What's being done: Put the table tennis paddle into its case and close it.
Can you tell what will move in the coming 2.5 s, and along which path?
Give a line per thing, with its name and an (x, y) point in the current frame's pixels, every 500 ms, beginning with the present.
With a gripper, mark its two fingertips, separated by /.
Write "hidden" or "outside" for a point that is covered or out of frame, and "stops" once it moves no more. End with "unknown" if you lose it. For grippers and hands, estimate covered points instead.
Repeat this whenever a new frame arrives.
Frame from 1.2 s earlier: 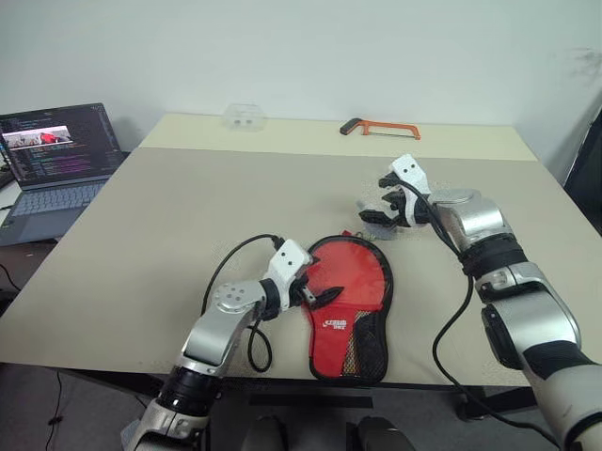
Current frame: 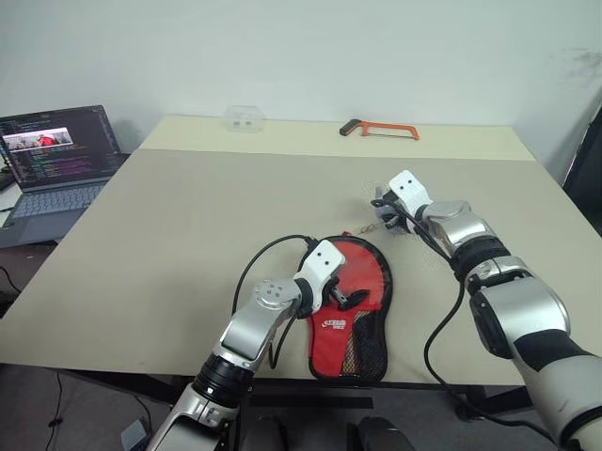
blue plush zipper charm: (393, 212) (430, 237) (443, 293) (435, 332) (416, 352) (438, 344)
left gripper: (369, 292)/(346, 262) (370, 294)/(347, 263) (371, 293)/(350, 262) (370, 295)/(350, 263) (367, 299)/(348, 266) (343, 303)/(320, 268)
right gripper: (371, 203)/(382, 197) (418, 242)/(426, 232) (442, 305)/(439, 284) (442, 347)/(433, 319) (426, 367)/(417, 337) (441, 366)/(427, 323)

